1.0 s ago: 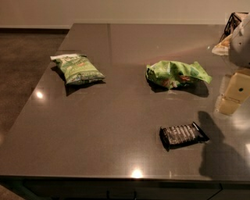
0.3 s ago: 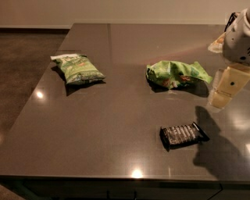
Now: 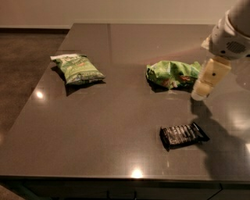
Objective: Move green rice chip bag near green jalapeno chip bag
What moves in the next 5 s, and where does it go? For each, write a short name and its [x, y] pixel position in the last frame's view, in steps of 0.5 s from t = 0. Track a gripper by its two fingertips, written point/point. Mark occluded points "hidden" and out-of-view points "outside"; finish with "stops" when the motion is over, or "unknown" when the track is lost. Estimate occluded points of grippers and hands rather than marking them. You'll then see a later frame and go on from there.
green rice chip bag: [177, 75] [177, 75] [177, 75] [177, 75] [177, 75] [176, 74] [171, 71] [155, 64] [139, 57] [130, 57] [126, 58]
robot gripper: [197, 98]/[196, 82] [187, 88]/[189, 74] [182, 84]/[184, 72] [179, 85]/[181, 74] [175, 85]/[178, 75] [171, 83]/[174, 76] [168, 78]/[170, 74] [153, 70]/[155, 67] [138, 62]/[140, 59] [129, 62]/[130, 58] [124, 63]/[126, 59]

